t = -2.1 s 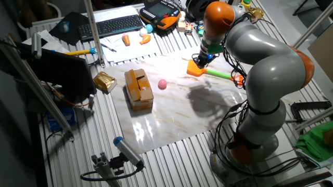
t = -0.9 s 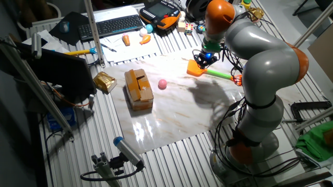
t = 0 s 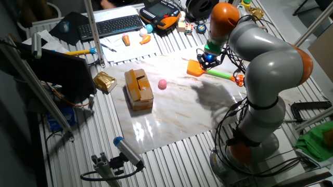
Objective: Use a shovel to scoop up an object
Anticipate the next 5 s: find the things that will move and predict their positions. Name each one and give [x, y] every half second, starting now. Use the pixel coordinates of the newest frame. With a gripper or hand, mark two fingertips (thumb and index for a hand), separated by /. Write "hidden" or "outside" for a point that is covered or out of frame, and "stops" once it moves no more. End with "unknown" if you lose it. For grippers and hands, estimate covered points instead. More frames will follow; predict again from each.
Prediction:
robot gripper: [203, 69]/[211, 68] [204, 70]/[212, 68] [205, 70]/[212, 68] [205, 71]/[212, 67] [205, 72]/[211, 67] [205, 72]/[210, 67] [205, 73]/[209, 67] [207, 73]/[210, 67] [209, 72]/[211, 66] stops
human hand: [115, 6]/[110, 8] [112, 6]/[110, 10] [112, 8]/[111, 14] stops

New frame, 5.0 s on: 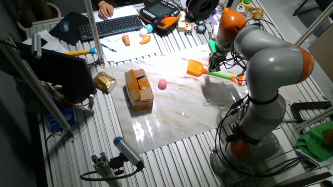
robot gripper: [211, 73]/[212, 66] [210, 72]/[212, 66] [212, 72]/[213, 66] [215, 72]/[217, 65] [217, 72]/[218, 66] [218, 73]/[219, 67] [218, 73]/[220, 67] [218, 74]/[219, 68] [218, 75]/[219, 69] stops

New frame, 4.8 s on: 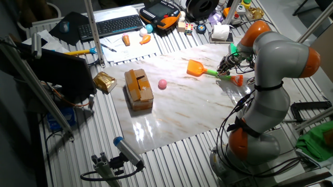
orange and green toy shovel: [212, 73] [212, 73] [212, 73] [212, 73] [212, 73] [212, 73] [212, 73] [213, 71] [212, 68] [208, 67] [206, 67]
robot gripper: [218, 77]/[219, 71] [218, 77]/[219, 71] [218, 78]/[219, 72] [218, 78]/[219, 72] [218, 78]/[219, 72] [218, 78]/[219, 73] [217, 76]/[219, 73] [218, 73]/[219, 70] [217, 70]/[217, 67] [214, 69]/[214, 66] [212, 68]/[211, 65]

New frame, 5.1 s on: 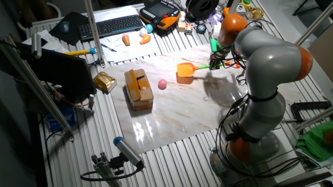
orange and green toy shovel: [205, 67] [203, 67] [200, 68] [197, 70] [195, 73] [194, 74] [192, 74] [190, 75] [189, 75] [187, 76] [185, 77]
robot gripper: [211, 68]/[211, 65] [209, 68]/[209, 64] [207, 68]/[206, 65] [205, 70]/[204, 66] [202, 72]/[201, 69] [201, 73]/[200, 70] [200, 73]/[199, 70] [198, 74]/[197, 71] [196, 74]/[195, 71] [194, 75]/[193, 72] [192, 76]/[191, 73]

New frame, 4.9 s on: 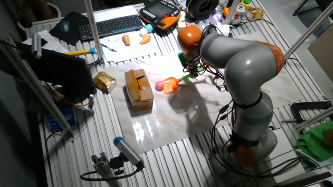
orange and green toy shovel: [185, 77] [185, 77] [185, 77] [185, 77] [183, 78] [180, 78] [181, 76] [184, 75] [187, 70] [184, 69] [180, 71]
pink ball: [159, 85] [159, 87] [159, 87] [159, 87] [156, 85] [152, 82] [152, 76] [154, 70] [155, 73] [155, 78] [156, 82]
robot gripper: [192, 76]/[191, 73] [192, 77]/[191, 74] [192, 77]/[191, 74] [193, 77]/[191, 74] [190, 77]/[189, 74] [186, 77]/[185, 74] [188, 76]/[187, 73] [191, 74]/[190, 71] [194, 69]/[193, 66] [192, 68]/[191, 65] [187, 70]/[186, 66]

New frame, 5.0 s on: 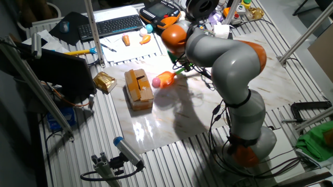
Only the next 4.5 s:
orange and green toy shovel: [180, 71] [175, 75] [174, 76] [174, 77] [175, 78] [177, 77] [181, 74] [186, 71] [187, 70] [189, 70]
pink ball: [156, 82] [152, 85] [153, 89] [156, 90] [160, 88] [164, 86] [169, 82] [173, 77] [174, 75] [175, 75]
robot gripper: [187, 70]/[186, 66] [181, 73]/[180, 70] [180, 75]/[179, 72] [180, 76]/[179, 73] [180, 77]/[179, 74] [183, 76]/[182, 73] [188, 73]/[187, 70] [193, 70]/[192, 67] stops

